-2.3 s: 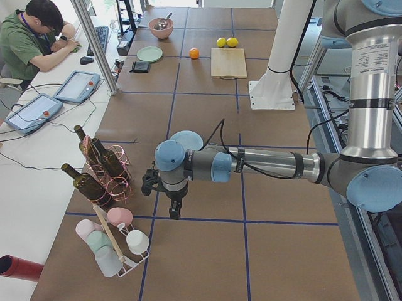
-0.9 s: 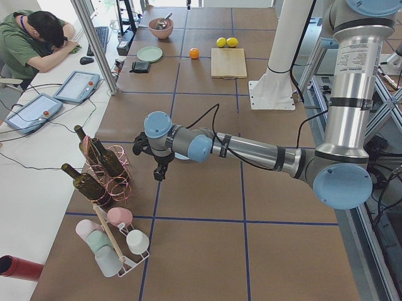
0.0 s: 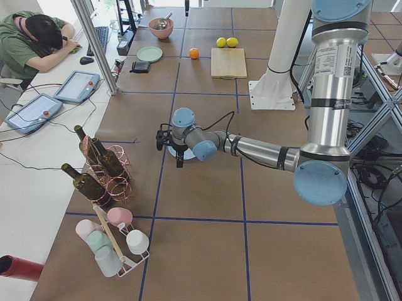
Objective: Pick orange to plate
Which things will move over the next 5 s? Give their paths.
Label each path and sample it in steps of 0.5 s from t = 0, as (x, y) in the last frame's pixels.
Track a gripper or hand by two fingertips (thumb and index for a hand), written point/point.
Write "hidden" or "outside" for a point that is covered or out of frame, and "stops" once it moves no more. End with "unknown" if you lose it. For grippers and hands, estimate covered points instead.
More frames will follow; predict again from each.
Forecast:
light blue plate: (185, 145) (185, 145) (185, 145) (185, 144) (185, 140) (185, 136) (184, 128) (180, 108) (180, 97) (185, 94) (189, 92)
robot's left gripper: (179, 166)/(179, 150) (188, 165)/(186, 151) (189, 167)/(187, 153) (189, 166)/(188, 153) (189, 161)/(189, 157) (190, 156)/(190, 155) (185, 140)/(185, 140) (183, 112)/(182, 112) (189, 103)/(189, 102) (194, 99)/(194, 99) (197, 100)/(195, 96)
robot's right gripper: (187, 16)/(186, 13) (186, 16)/(186, 13) (186, 16)/(186, 13) (186, 16)/(186, 13) (186, 16)/(186, 13) (186, 16)/(186, 12) (184, 18)/(185, 15) (182, 30)/(183, 26) (182, 38)/(184, 33) stops

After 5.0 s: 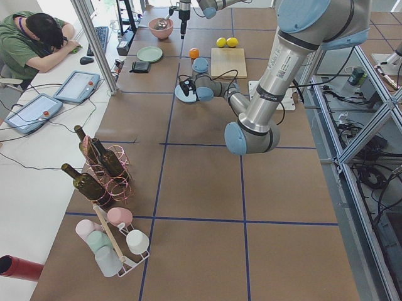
orange: (194, 53) (194, 53) hidden hidden hidden hidden hidden (193, 55) (191, 66) (190, 77) (189, 86)
robot's left gripper: (197, 100)/(195, 95) (195, 101)/(190, 89) (186, 103)/(183, 90) (185, 104)/(182, 92) (184, 104)/(181, 92) (182, 104)/(180, 91) (176, 108)/(176, 94) (179, 114)/(179, 100) (172, 134)/(176, 120) (163, 152)/(169, 138) (160, 163)/(167, 148)
robot's right gripper: (182, 39)/(184, 34) (185, 45)/(187, 39) (191, 53)/(191, 46) (193, 54)/(193, 47) (194, 57)/(194, 49) (194, 57)/(194, 50) (194, 53)/(194, 48) (193, 57)/(193, 52) (191, 71)/(190, 66) (189, 85)/(189, 78) (189, 90)/(188, 83)

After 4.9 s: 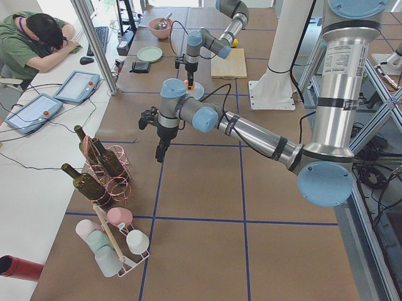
robot's left gripper: (160, 161)/(167, 147) (159, 165)/(166, 150) (160, 167)/(167, 152) (165, 177)/(174, 160) (167, 198)/(177, 179) (180, 212)/(189, 191) (183, 215)/(191, 193) (183, 216)/(191, 194) (183, 216)/(191, 195) (183, 217)/(191, 195) (183, 220)/(190, 198)
robot's right gripper: (189, 89)/(189, 82) (189, 91)/(188, 83) (188, 76)/(188, 68) (187, 46)/(186, 39) (186, 22)/(184, 16) (191, 7)/(188, 3) (195, 4)/outside (199, 6)/(199, 2) (198, 6)/(198, 1) (196, 2)/outside (196, 2)/outside

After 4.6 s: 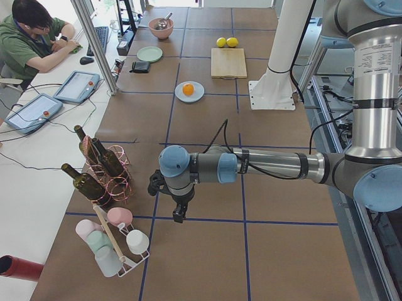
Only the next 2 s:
hand on the right: (75, 41)/(79, 45) (75, 41)/(79, 45) (75, 41)/(80, 45) (71, 38)/(78, 43) (68, 35)/(77, 41)

